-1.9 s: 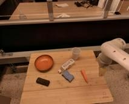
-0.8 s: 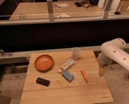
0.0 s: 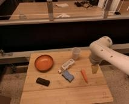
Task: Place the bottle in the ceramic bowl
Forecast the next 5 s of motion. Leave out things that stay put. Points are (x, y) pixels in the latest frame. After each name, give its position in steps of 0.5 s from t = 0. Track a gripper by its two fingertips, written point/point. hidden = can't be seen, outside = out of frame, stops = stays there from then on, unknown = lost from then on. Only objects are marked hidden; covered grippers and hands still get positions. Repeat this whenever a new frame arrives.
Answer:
robot's right gripper: (93, 73)/(89, 59) (90, 71)/(85, 58) (87, 70)/(80, 57) (84, 69)/(76, 56) (81, 67)/(73, 56) (79, 67)/(70, 57) (77, 67)/(68, 57) (76, 67)/(66, 58) (74, 67)/(65, 58) (74, 67)/(65, 59) (73, 68)/(64, 59)

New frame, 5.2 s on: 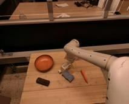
small bottle with white cap: (67, 66) (67, 66) (67, 66) (67, 66) (67, 66) (67, 66) (67, 66) (66, 65) (66, 64) (64, 63) (60, 61)
robot's right gripper: (73, 68)/(64, 59) (73, 68)/(65, 60) (73, 69)/(64, 61) (73, 69)/(64, 62) (72, 69)/(63, 62) (72, 69)/(62, 63) (71, 70)/(62, 64) (68, 68)/(65, 66) (65, 65)/(64, 64) (64, 63)/(63, 63) (60, 61)/(59, 61)

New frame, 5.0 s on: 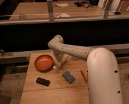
small bottle with white cap: (60, 61) (59, 60) (55, 60) (52, 60) (51, 61) (50, 61) (49, 61) (46, 60) (44, 58) stops
robot's right gripper: (60, 61)/(59, 61) (58, 61)/(57, 60) (55, 60)/(54, 60) (52, 60)/(50, 60) (52, 61)/(49, 60) (52, 61)/(48, 60) (53, 62)/(46, 59) (54, 62)/(44, 59) stops

